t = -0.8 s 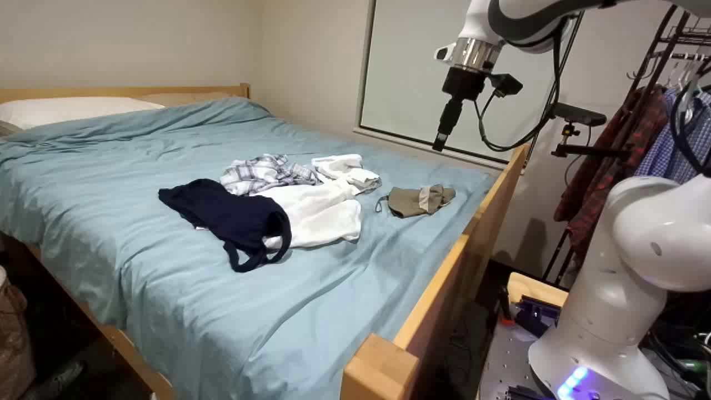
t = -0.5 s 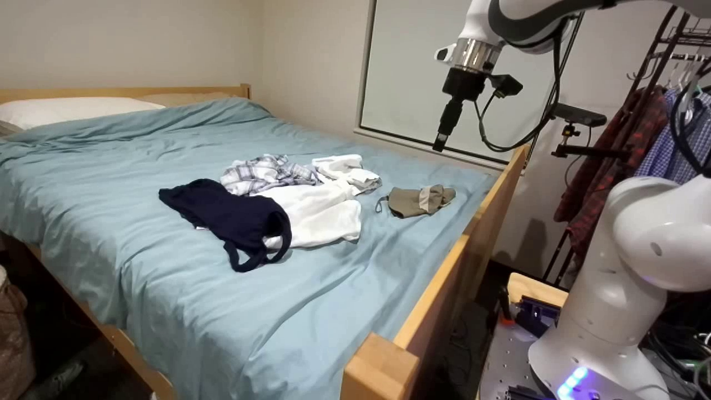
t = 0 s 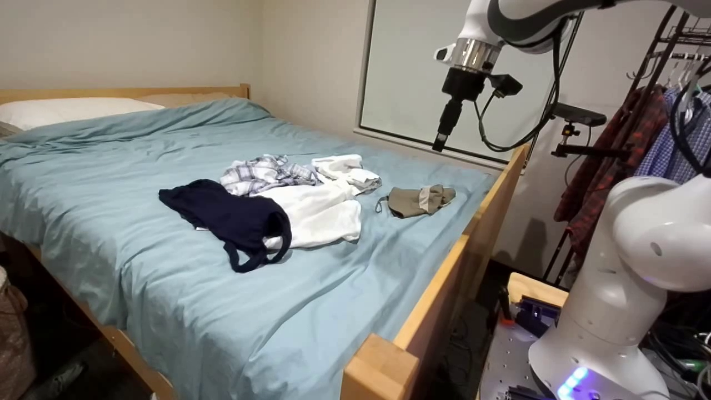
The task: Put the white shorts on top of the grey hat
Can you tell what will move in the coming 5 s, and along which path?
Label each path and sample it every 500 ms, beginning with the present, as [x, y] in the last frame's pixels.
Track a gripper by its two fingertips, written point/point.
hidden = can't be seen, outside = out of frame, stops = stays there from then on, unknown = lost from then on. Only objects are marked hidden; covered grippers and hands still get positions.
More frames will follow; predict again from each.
gripper: [439, 144]/[437, 150] [439, 144]/[436, 149] [411, 131]/[405, 137] [381, 145]/[372, 150] [376, 144]/[368, 149] [379, 142]/[366, 146] [374, 155]/[362, 162] [366, 166]/[354, 174] [367, 173]/[356, 183] [363, 177]/[358, 181] [360, 176]/[359, 177]

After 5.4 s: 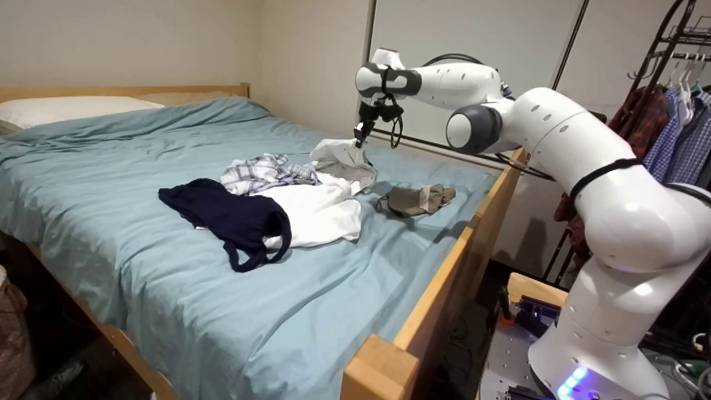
white shorts: [344, 164] [344, 137] [330, 123] [317, 119] [341, 134] [362, 152] [378, 165] [389, 170] [402, 182] stops
gripper: [360, 146]/[359, 147] [355, 91]/[354, 91] [335, 52]/[334, 52] [333, 45]/[332, 45] [362, 78]/[361, 78] [387, 114]/[385, 114] [408, 134]/[405, 134] [429, 142]/[426, 142] [451, 149]/[445, 148] [443, 141]/[427, 139] [403, 104]/[381, 99]

